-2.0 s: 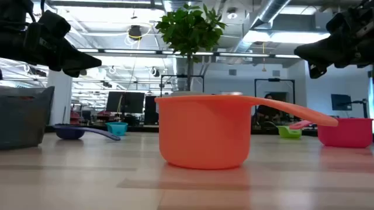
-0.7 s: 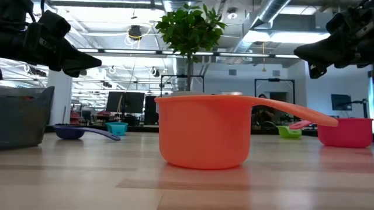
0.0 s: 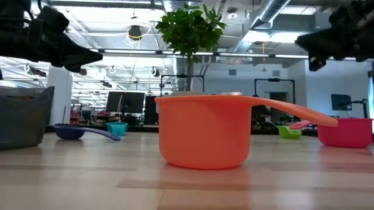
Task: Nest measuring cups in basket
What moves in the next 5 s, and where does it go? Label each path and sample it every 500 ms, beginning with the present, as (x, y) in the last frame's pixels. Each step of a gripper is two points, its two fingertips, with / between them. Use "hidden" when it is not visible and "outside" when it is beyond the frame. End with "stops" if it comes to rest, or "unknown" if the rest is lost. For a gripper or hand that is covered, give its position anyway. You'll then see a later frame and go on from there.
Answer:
robot's left gripper: (102, 57)/(102, 57) (104, 55)/(104, 55) (104, 64)/(104, 64) (102, 68)/(102, 68) (104, 78)/(104, 79) (120, 65)/(120, 65) (156, 68)/(157, 66) (219, 75)/(224, 70) (279, 87)/(287, 82) (308, 99)/(320, 94) (310, 105)/(322, 101)
robot's right gripper: (297, 34)/(294, 38) (295, 16)/(294, 20) (288, 36)/(287, 40) (284, 46)/(283, 49) (282, 57)/(281, 60) (280, 65)/(281, 69) (273, 51)/(274, 55) (283, 52)/(286, 55) (296, 67)/(303, 74) (306, 69)/(312, 74) (308, 71)/(314, 75)

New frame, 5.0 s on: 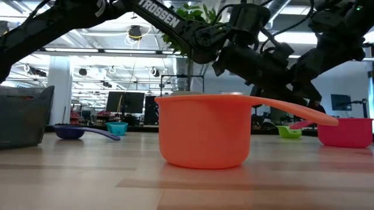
pink measuring cup: (341, 132) (341, 132) (339, 127) (338, 125) (335, 128) (347, 132) (347, 132) (339, 129) (318, 128) (291, 121) (265, 116)
robot's left gripper: (310, 105)/(322, 101) (315, 117)/(328, 113) (310, 125)/(320, 123) (317, 126)/(318, 126) (306, 122)/(307, 122) (314, 104)/(319, 102) (320, 121)/(337, 116) (321, 124)/(326, 123) (315, 123)/(316, 123) (285, 104)/(285, 104) (260, 92)/(260, 92)
robot's right gripper: (308, 71)/(314, 75) (310, 70)/(316, 74) (311, 70)/(316, 74) (311, 70)/(315, 74) (312, 70)/(315, 74) (311, 70)/(315, 74) (311, 70)/(316, 74) (312, 70)/(315, 74) (311, 70)/(315, 73) (303, 67)/(307, 69) (301, 66)/(305, 68)

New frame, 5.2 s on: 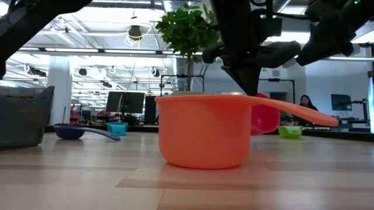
pink measuring cup: (255, 116) (240, 100) (228, 86) (226, 78) (225, 85) (238, 94) (233, 93) (224, 89) (181, 71) (207, 67) (267, 48)
robot's left gripper: (250, 94)/(250, 94) (222, 84)/(222, 84) (216, 66)/(216, 66) (216, 59)/(216, 59) (226, 70)/(226, 70) (238, 75)/(238, 75) (264, 71)/(264, 71) (229, 66)/(229, 66) (184, 46)/(184, 46) (198, 50)/(198, 50) (294, 9)/(294, 9)
robot's right gripper: (298, 65)/(302, 67) (280, 63)/(283, 65) (274, 40)/(276, 43) (269, 26)/(270, 29) outside/(259, 0) outside outside outside (306, 17)/(306, 18) (309, 43)/(310, 44) (312, 44)/(313, 44)

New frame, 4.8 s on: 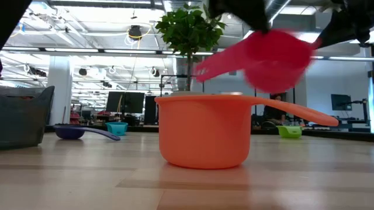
pink measuring cup: (266, 60) (268, 31) (261, 11) (222, 32) (196, 60) (199, 94) (200, 118) (201, 118) stops
robot's left gripper: (271, 29)/(271, 29) (318, 11)/(318, 11) outside (195, 9)/(195, 9) (175, 44)/(175, 44) (169, 60)/(180, 43) (122, 28)/(110, 1) (71, 55)/(70, 54) (116, 75)/(116, 75) (181, 119)/(181, 119) (220, 105)/(220, 105)
robot's right gripper: (311, 45)/(311, 46) (315, 40)/(316, 41) (314, 41)/(314, 42) (309, 43)/(310, 44) (309, 44)/(310, 45) (309, 44)/(310, 45) (305, 49)/(306, 50) (298, 75)/(298, 76) (286, 104)/(286, 104) (279, 123)/(279, 123) (266, 112)/(265, 113)

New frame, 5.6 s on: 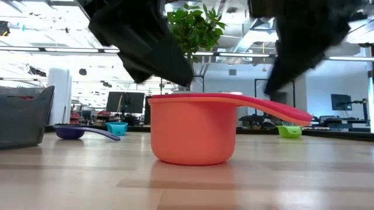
blue measuring cup: hidden hidden hidden hidden hidden hidden hidden hidden hidden (318, 114) (288, 101)
robot's left gripper: (191, 75)/(191, 75) (173, 26)/(173, 26) (168, 45)/(168, 45) (174, 93)/(174, 93) (210, 59)/(214, 52) (232, 60)/(238, 50) (233, 61)/(239, 52) (231, 68)/(237, 60) (230, 68)/(236, 61) (221, 68)/(226, 59) (163, 35)/(166, 29)
robot's right gripper: (269, 92)/(269, 94) (309, 57)/(310, 59) (341, 72)/(344, 74) (331, 80)/(333, 80) outside outside outside outside outside (361, 123)/(360, 123) (243, 64)/(243, 64)

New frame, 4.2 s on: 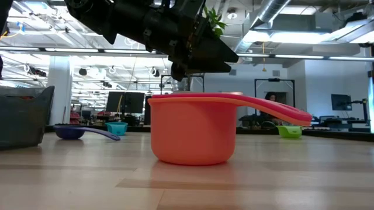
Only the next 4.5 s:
orange measuring cup: (203, 128) (203, 128) (203, 128) (203, 128) (210, 128) (212, 128) (213, 128) (213, 128) (209, 128) (209, 128)
pink measuring cup: (204, 120) (204, 120) (204, 120) (204, 120) (210, 120) (213, 120) (213, 120) (213, 120) (210, 120) (209, 120)
blue measuring cup: hidden (318, 114) (268, 92) (217, 70) (215, 83) (217, 106) (217, 111) (217, 111) (213, 110) (212, 110)
robot's left gripper: (231, 67)/(237, 59) (195, 59)/(198, 50) (153, 34)/(156, 28) (147, 41)/(151, 35) (145, 42)/(149, 38) (143, 44)/(148, 39) (134, 70)/(137, 67) (99, 91)/(91, 82) (101, 104)/(94, 100) (110, 98)/(103, 92)
robot's right gripper: outside (302, 102)/(302, 102) (220, 44)/(220, 45) (200, 66)/(200, 67) (202, 79)/(200, 82) (209, 84)/(208, 95) (259, 72)/(256, 76) (279, 119)/(278, 121) (267, 94)/(266, 96) (285, 103)/(284, 105)

